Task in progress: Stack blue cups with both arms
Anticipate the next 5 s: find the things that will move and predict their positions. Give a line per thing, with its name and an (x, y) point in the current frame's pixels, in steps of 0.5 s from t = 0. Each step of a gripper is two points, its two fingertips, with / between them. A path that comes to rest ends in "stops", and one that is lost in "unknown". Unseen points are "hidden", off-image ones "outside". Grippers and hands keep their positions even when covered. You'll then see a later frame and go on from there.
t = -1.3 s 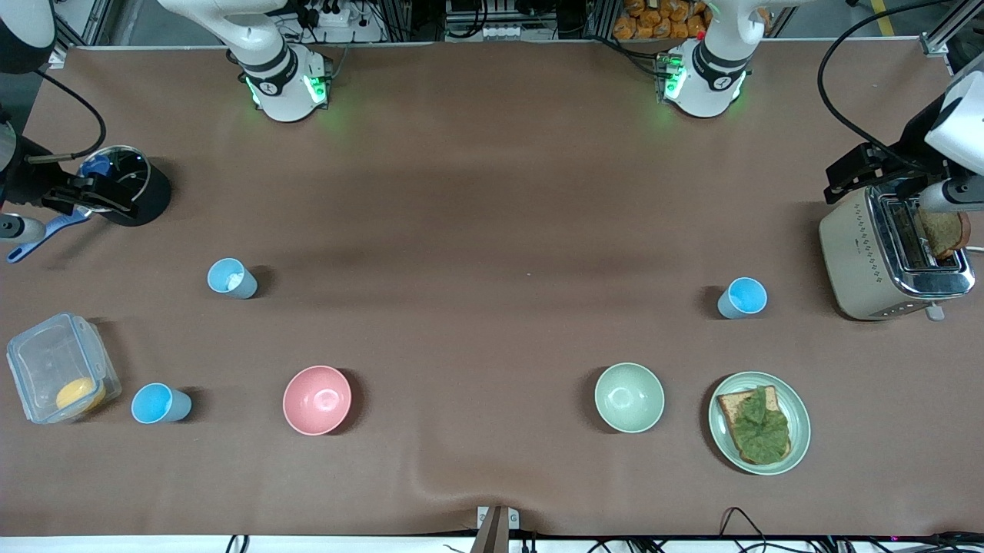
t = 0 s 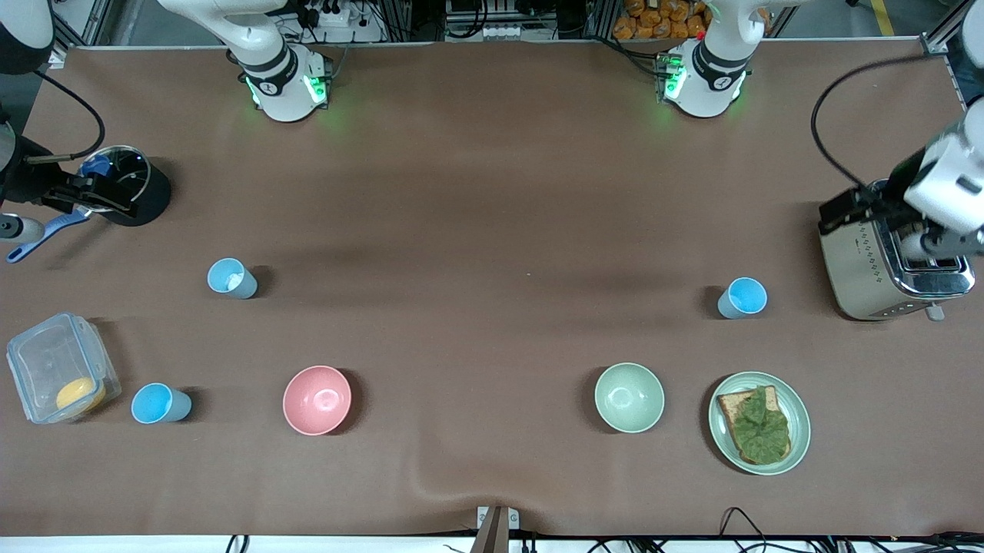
pale blue cup: (232, 278) (232, 278) (232, 278) (232, 278) (233, 279) (236, 279) (249, 273) (339, 260) hidden hidden (437, 269)
blue cup: (743, 298) (743, 298) (743, 298) (743, 298) (743, 298) (742, 298) (755, 297) (759, 284) (710, 275) (643, 263) (576, 250)
robot's left gripper: (823, 234)/(885, 229) (792, 287)/(842, 281) (764, 291)/(808, 285) (750, 291)/(791, 286) (744, 294)/(777, 290) (756, 299)/(758, 299) (772, 299)/(773, 299) (786, 283)/(787, 283) (729, 275)/(730, 275) (656, 258)/(658, 258) (601, 246)/(603, 246)
robot's right gripper: (76, 209)/(135, 212) (79, 210)/(137, 213) (133, 237)/(185, 239) (202, 275)/(246, 275) (219, 269)/(260, 269) (243, 270)/(254, 270) (254, 269)/(256, 269) (347, 260)/(348, 260) (441, 261)/(442, 261) (449, 269)/(457, 272) (382, 274)/(420, 290)

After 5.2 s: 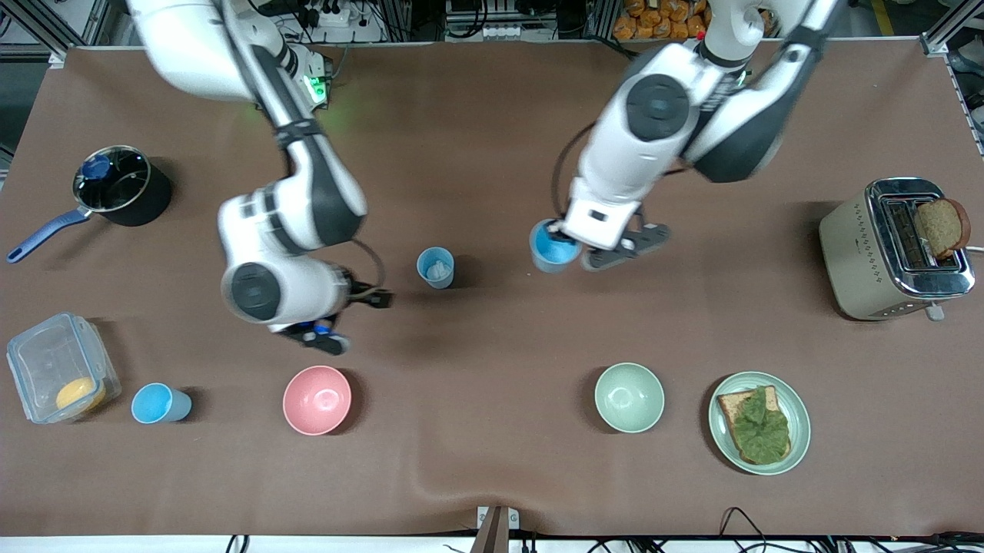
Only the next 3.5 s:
blue cup: (555, 246) (472, 253) (446, 252) (433, 254) stops
robot's left gripper: (570, 240)/(571, 239) (485, 243)/(486, 243) (450, 241)/(451, 240) (450, 241)/(451, 241) (440, 268)/(469, 254) (585, 281)/(641, 266) (719, 254)/(782, 249) (789, 232)/(852, 232)
robot's right gripper: (342, 278)/(384, 293) (229, 276)/(276, 282) (158, 258)/(209, 262) (94, 225)/(148, 232) (77, 209)/(133, 215) stops

